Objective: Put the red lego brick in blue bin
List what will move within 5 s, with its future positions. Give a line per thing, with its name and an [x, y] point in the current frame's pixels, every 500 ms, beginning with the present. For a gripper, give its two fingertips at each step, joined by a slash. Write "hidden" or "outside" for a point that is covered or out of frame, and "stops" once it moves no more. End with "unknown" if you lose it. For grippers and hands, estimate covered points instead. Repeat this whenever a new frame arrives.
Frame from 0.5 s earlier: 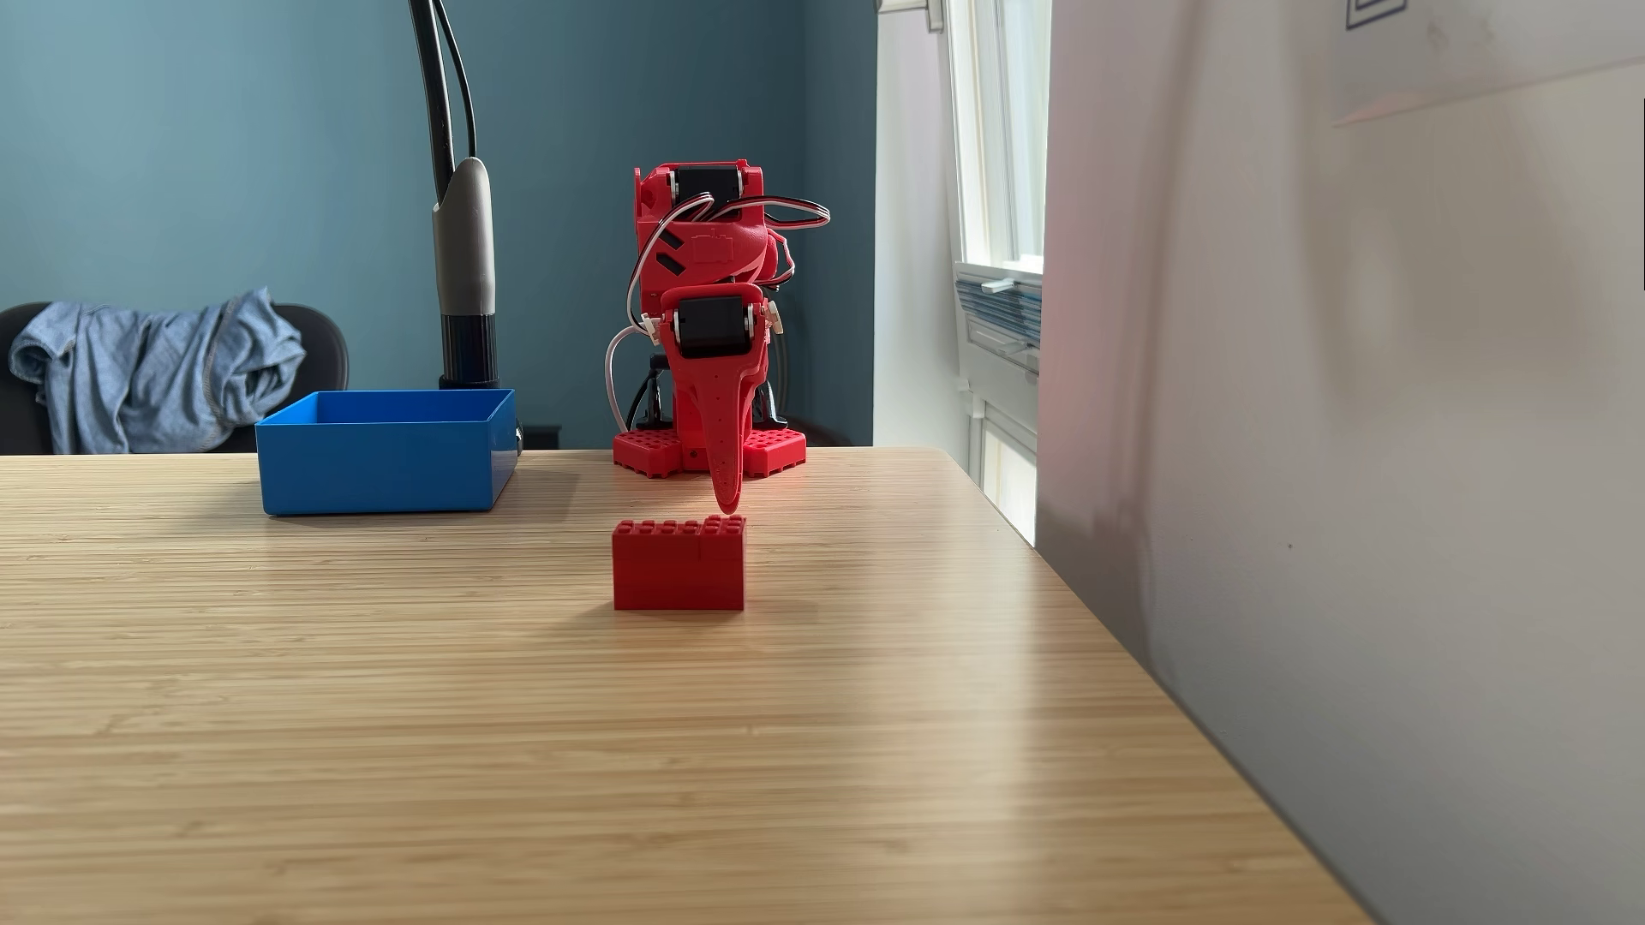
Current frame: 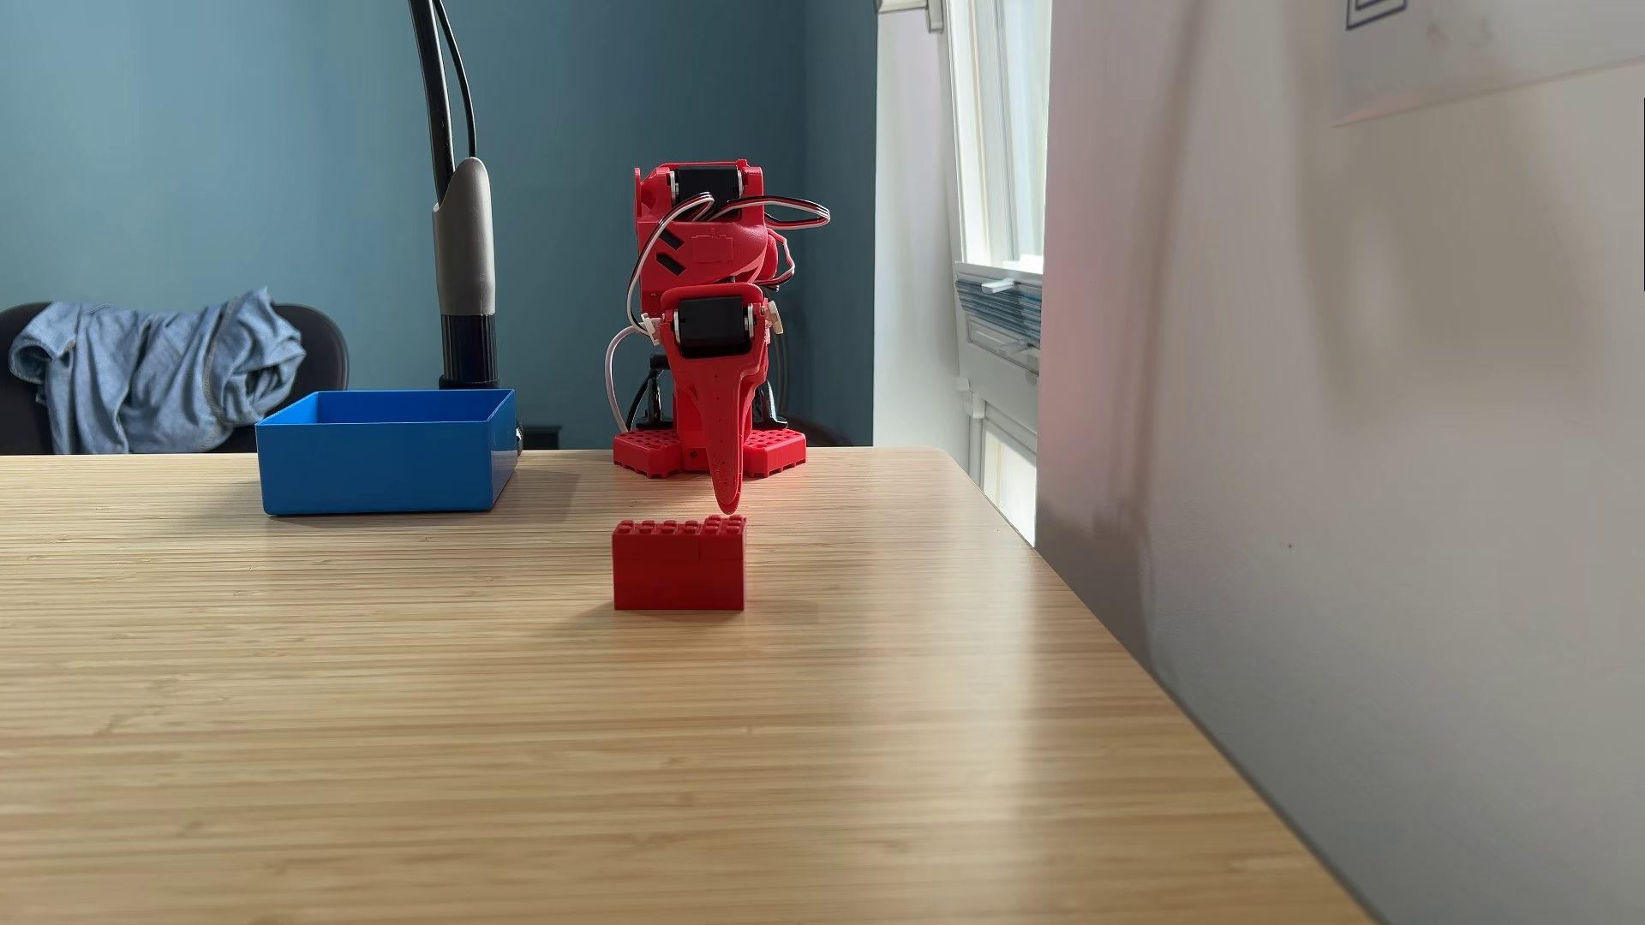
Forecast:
gripper: [727, 511]/[727, 511] [727, 511]/[727, 511] [727, 517]/[718, 506] [728, 516]/[719, 507] [725, 511]/[724, 511] [725, 462]/[725, 462] [696, 355]/[696, 355] [647, 374]/[642, 372] [628, 443]/[597, 446] [638, 499]/[612, 515] [665, 548]/[646, 571]

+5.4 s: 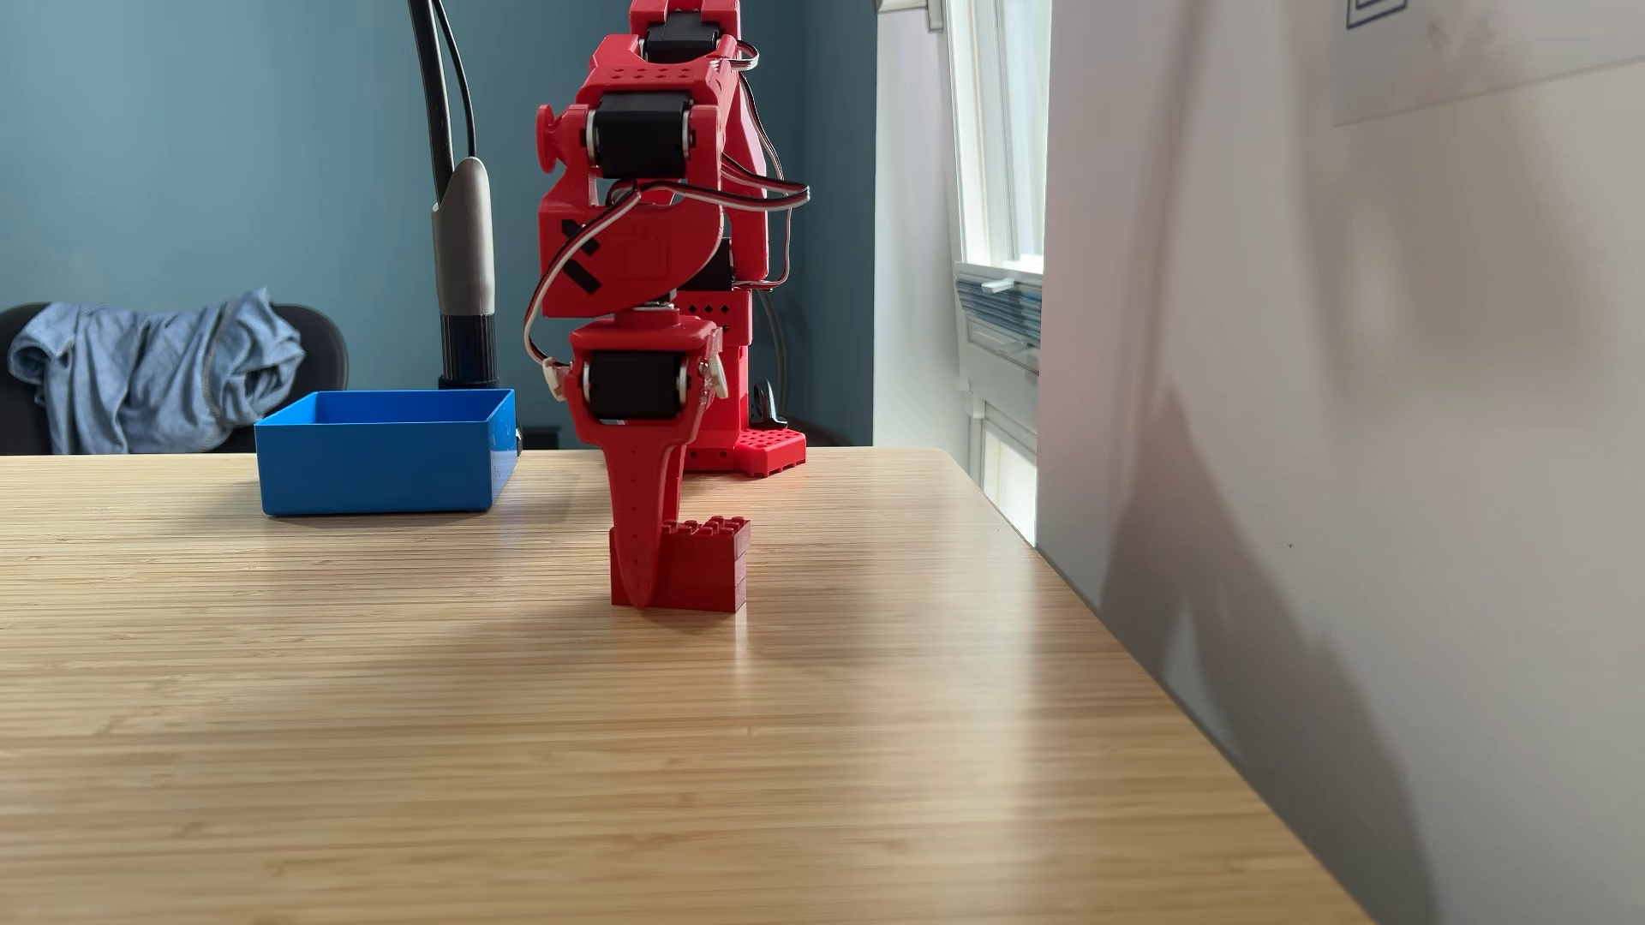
red lego brick: [679, 565] [668, 531] [556, 463] [395, 384] [266, 331] [258, 323] [323, 315] [373, 353] [398, 416] hidden hidden
gripper: [663, 582]/[648, 598] [657, 565]/[648, 570] [567, 462]/[553, 467] [365, 408]/[343, 412] [255, 356]/[232, 357] [256, 345]/[234, 346] [327, 350]/[307, 353] [370, 346]/[351, 349] [401, 449]/[384, 454] [419, 457]/[379, 470] [399, 346]/[391, 348]

